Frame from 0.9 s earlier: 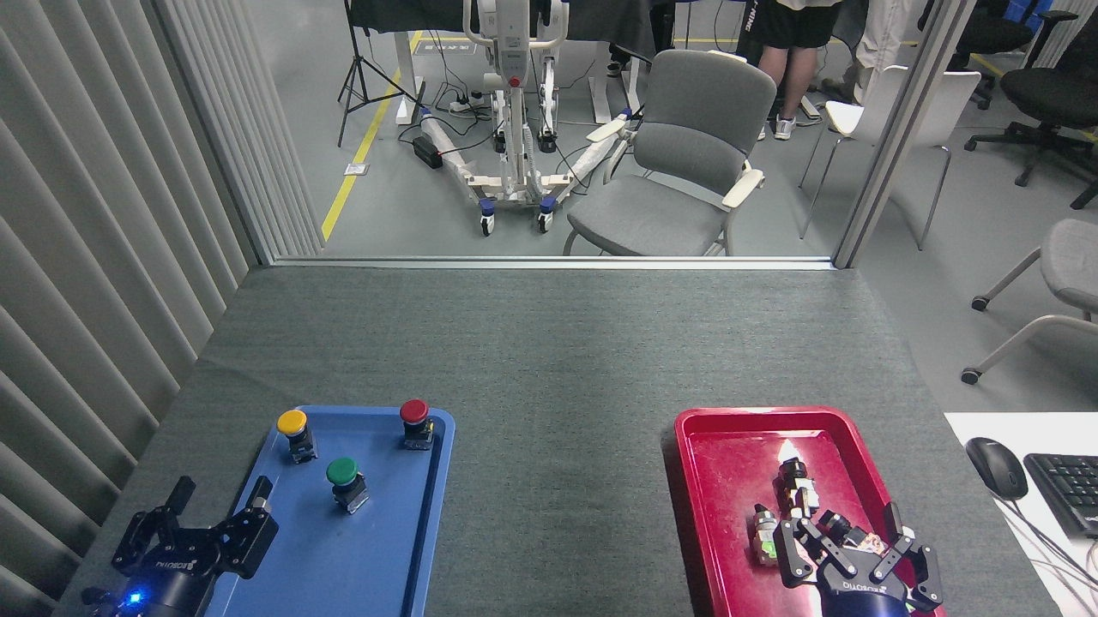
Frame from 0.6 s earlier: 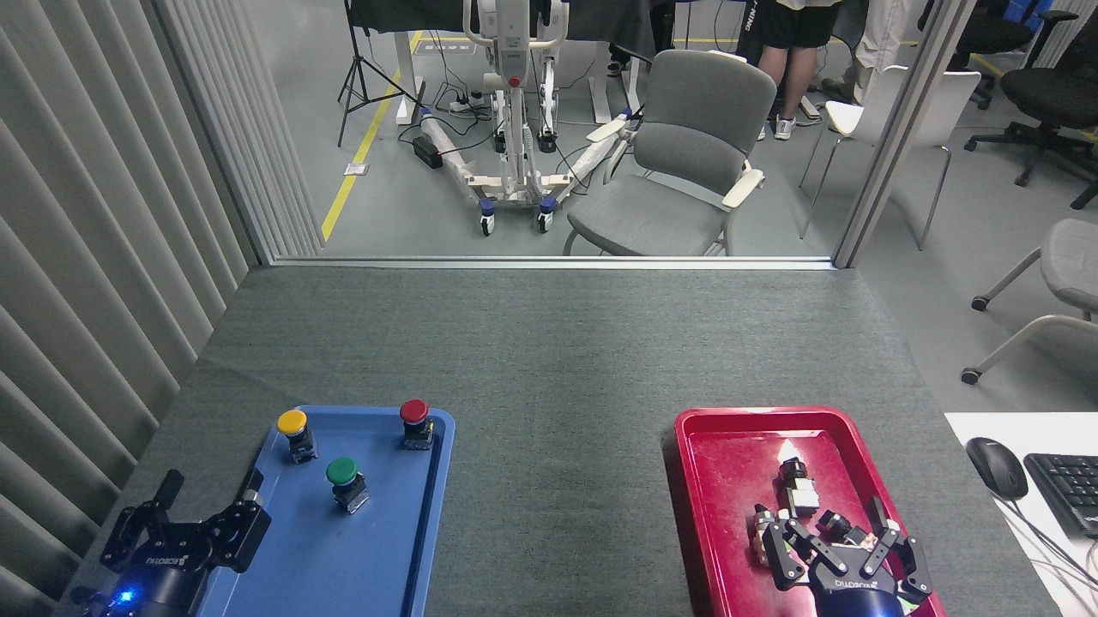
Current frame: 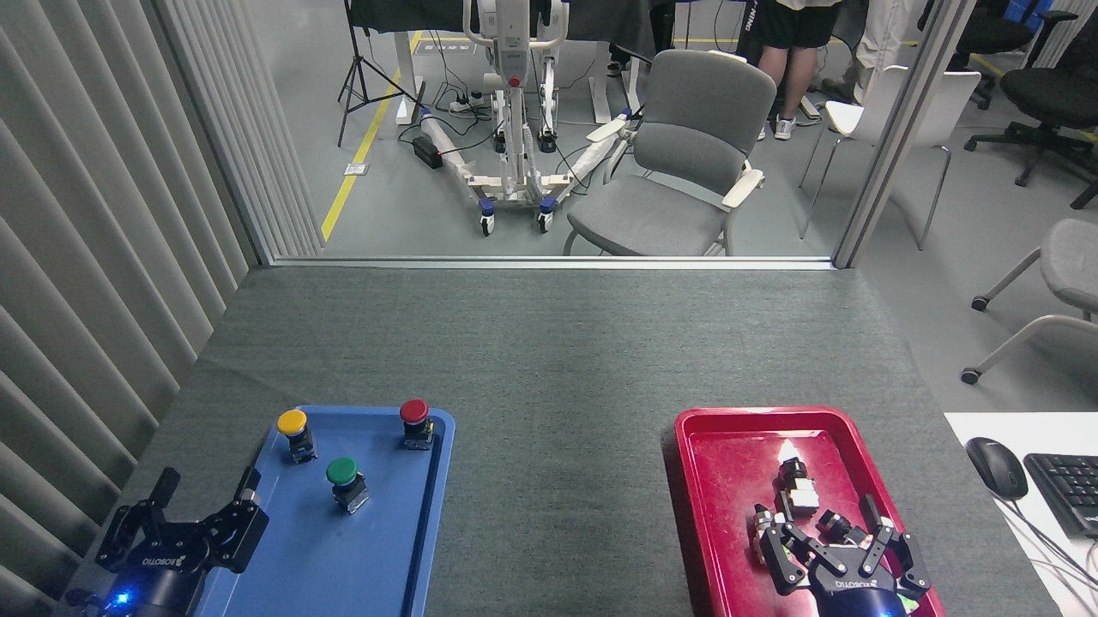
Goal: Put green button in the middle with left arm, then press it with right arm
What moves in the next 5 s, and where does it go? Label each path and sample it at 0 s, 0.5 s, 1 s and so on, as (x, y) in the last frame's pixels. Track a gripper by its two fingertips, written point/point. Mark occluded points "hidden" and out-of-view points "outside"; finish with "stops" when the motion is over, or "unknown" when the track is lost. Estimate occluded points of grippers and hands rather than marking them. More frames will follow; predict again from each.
green push button: (347, 485) (347, 485) (347, 485) (347, 485) (348, 485) (362, 480) (419, 460) (499, 491) (548, 510) stops
robot's left gripper: (174, 464)/(248, 462) (179, 465)/(253, 467) (270, 494)/(338, 515) (308, 485)/(368, 505) (332, 473)/(387, 490) (368, 475)/(368, 475) (454, 438)/(454, 438) (538, 484)/(538, 484) (522, 488)/(576, 518) (460, 457)/(520, 486) (269, 503)/(339, 510)
robot's right gripper: (861, 494)/(783, 493) (854, 490)/(777, 490) (849, 490)/(773, 490) (844, 491)/(768, 492) (841, 494)/(765, 494) (832, 495)/(756, 496) (831, 496)/(755, 498) (829, 502)/(754, 503) (812, 498)/(737, 502) (737, 478)/(737, 478) (618, 462)/(618, 462)

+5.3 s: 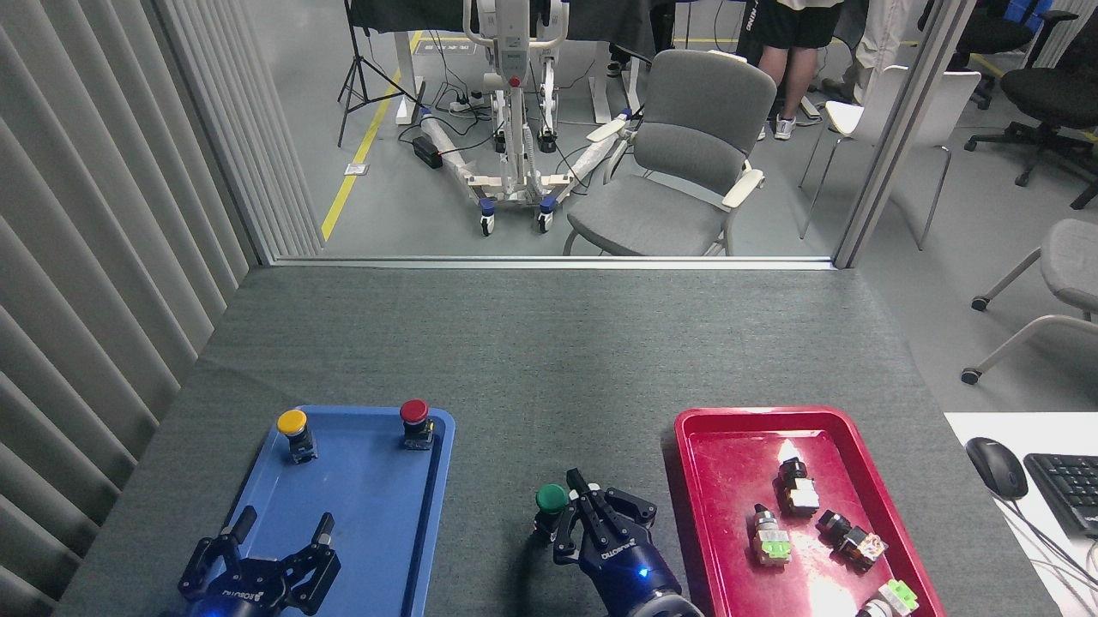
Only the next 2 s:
robot's left gripper: (254, 503)/(325, 508) (248, 502)/(320, 507) (247, 505)/(318, 509) (244, 507)/(316, 511) (182, 509)/(261, 509)
robot's right gripper: (570, 474)/(570, 474) (560, 493)/(560, 493) (591, 444)/(568, 450) (754, 471)/(679, 470) (798, 505)/(721, 502)

